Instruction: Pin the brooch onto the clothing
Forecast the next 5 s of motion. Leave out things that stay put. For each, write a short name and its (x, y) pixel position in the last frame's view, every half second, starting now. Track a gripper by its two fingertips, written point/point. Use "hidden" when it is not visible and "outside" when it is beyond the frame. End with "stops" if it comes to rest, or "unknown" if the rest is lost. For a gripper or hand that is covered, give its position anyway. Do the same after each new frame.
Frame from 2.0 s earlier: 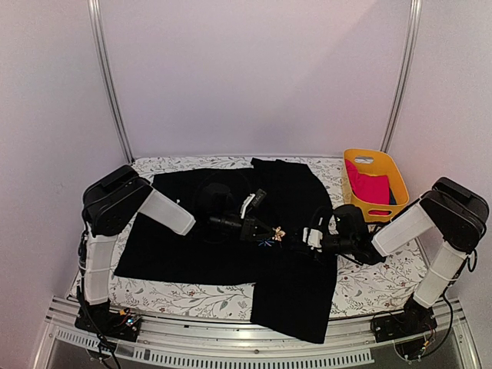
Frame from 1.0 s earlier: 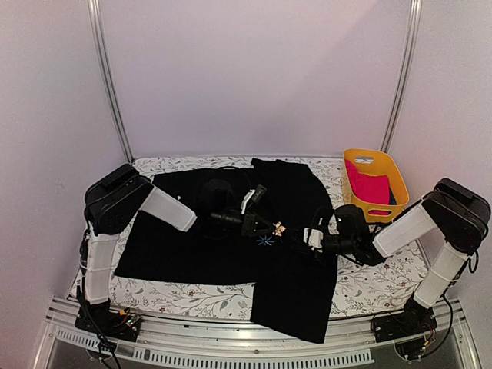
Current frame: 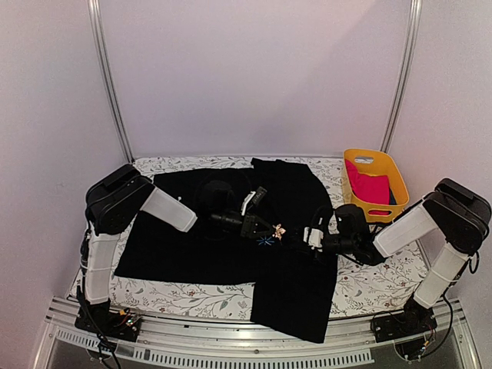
leaf-shaped brooch: (279, 231) (279, 232) (278, 237) (279, 238) stops
robot's left gripper: (274, 231)/(274, 231) (274, 232)/(274, 232) (274, 237)/(274, 237) (275, 238)/(275, 238) stops
robot's right gripper: (291, 247)/(291, 247) (291, 245)/(291, 245) (291, 244)/(291, 244) (290, 242)/(290, 242) (289, 243)/(289, 243) (288, 242)/(288, 242) (289, 236)/(293, 226) (288, 255)/(294, 251) (281, 260)/(286, 257) (280, 258)/(284, 256) (279, 252)/(280, 252)

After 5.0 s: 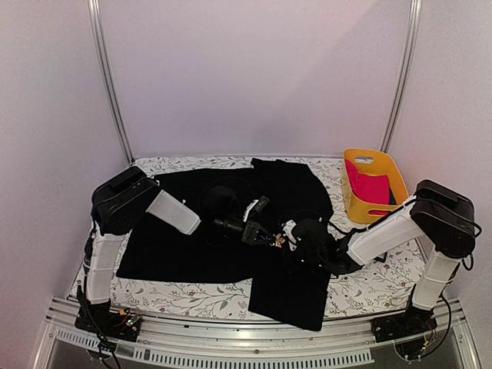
robot's left gripper: (275, 241)/(275, 241) (275, 240)/(275, 240) (276, 237)/(276, 237) (273, 236)/(273, 236) (273, 238)/(273, 238) (272, 241)/(272, 241) (274, 239)/(274, 239) (274, 240)/(274, 240) (273, 241)/(273, 241) (271, 240)/(273, 242) (266, 218)/(271, 225)
robot's right gripper: (279, 252)/(280, 251) (279, 249)/(280, 248) (280, 246)/(281, 245) (277, 243)/(285, 239) (291, 253)/(295, 251) (294, 231)/(301, 227) (286, 237)/(290, 233) (282, 242)/(283, 240) (282, 243)/(282, 243) stops

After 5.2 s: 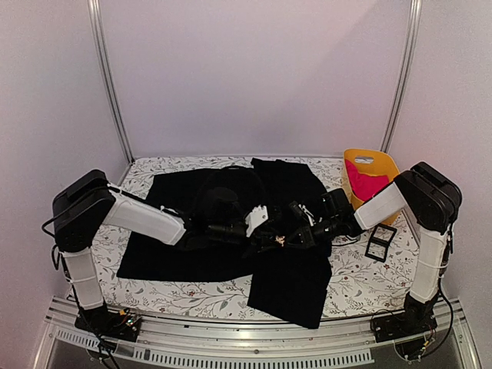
robot's left gripper: (278, 234)/(280, 245) (269, 249)/(271, 271) (271, 236)/(276, 256) (269, 240)/(271, 260) (273, 239)/(276, 258) (273, 237)/(277, 255) (275, 238)/(279, 255) (277, 243)/(280, 256) (277, 243)/(279, 252) (277, 243)/(278, 249) (278, 246)/(278, 246)

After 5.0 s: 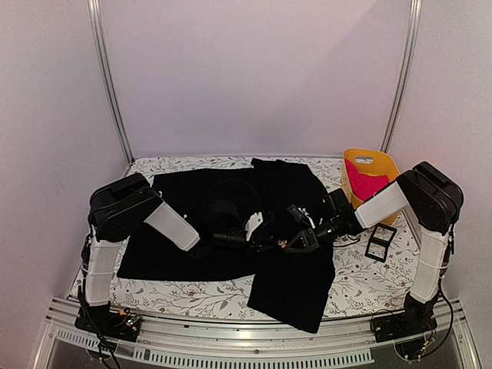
leaf-shaped brooch: (282, 244) (282, 247) (282, 245) (282, 242) (281, 240) (280, 236) (281, 234) (281, 234) (279, 235) stops
robot's left gripper: (278, 246)/(278, 246) (276, 247)/(276, 247) (276, 244)/(276, 244) (276, 243)/(276, 243) (275, 242)/(275, 242) (274, 237)/(274, 237) (274, 236)/(274, 236) (275, 236)/(275, 236) (274, 237)/(274, 237) (273, 241)/(273, 241) (273, 241)/(273, 241)
robot's right gripper: (285, 250)/(285, 250) (285, 244)/(287, 243) (287, 253)/(290, 250) (286, 252)/(288, 249) (288, 253)/(289, 245) (284, 252)/(284, 242) (282, 250)/(282, 243) (279, 245)/(278, 239) (277, 243)/(276, 241) stops

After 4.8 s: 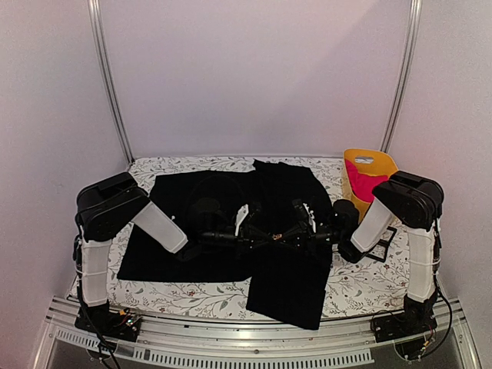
leaf-shaped brooch: (278, 237) (277, 238) (277, 239) (279, 244) (280, 249) (280, 249) (280, 245) (279, 242) (280, 252) (279, 258) (279, 258)
robot's left gripper: (273, 241)/(273, 241) (273, 242)/(273, 242) (272, 242)/(272, 242) (275, 248)/(275, 248) (277, 251)/(277, 257) (275, 246)/(277, 266) (275, 255)/(276, 268) (276, 272)/(276, 287) (280, 286)/(278, 300) (281, 290)/(278, 305) (273, 227)/(278, 242)
robot's right gripper: (276, 241)/(276, 241) (277, 244)/(276, 242) (284, 242)/(283, 237) (295, 220)/(300, 218) (308, 230)/(316, 229) (307, 226)/(315, 225) (307, 210)/(315, 209) (293, 207)/(300, 204) (277, 206)/(283, 204) (274, 200)/(280, 198) (278, 196)/(284, 193)

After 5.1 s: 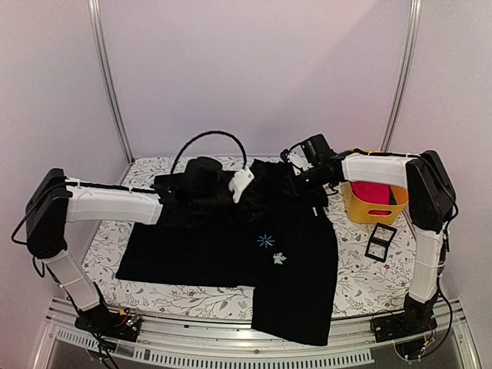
robot's left gripper: (258, 198)/(267, 211) (187, 172)/(199, 177) (179, 180)/(189, 187) (170, 175)/(180, 181) (168, 157)/(180, 165) (153, 241)/(161, 254) (149, 244)/(157, 258) (159, 227)/(169, 240) (165, 172)/(177, 179) (162, 182)/(173, 190) (160, 180)/(170, 187)
robot's right gripper: (282, 192)/(288, 190) (323, 254)/(323, 254) (325, 294)/(325, 294) (334, 306)/(334, 306) (318, 205)/(318, 205) (317, 183)/(317, 183) (321, 186)/(321, 186) (319, 183)/(319, 183) (316, 213)/(316, 213) (331, 267)/(331, 267) (335, 272)/(335, 272)

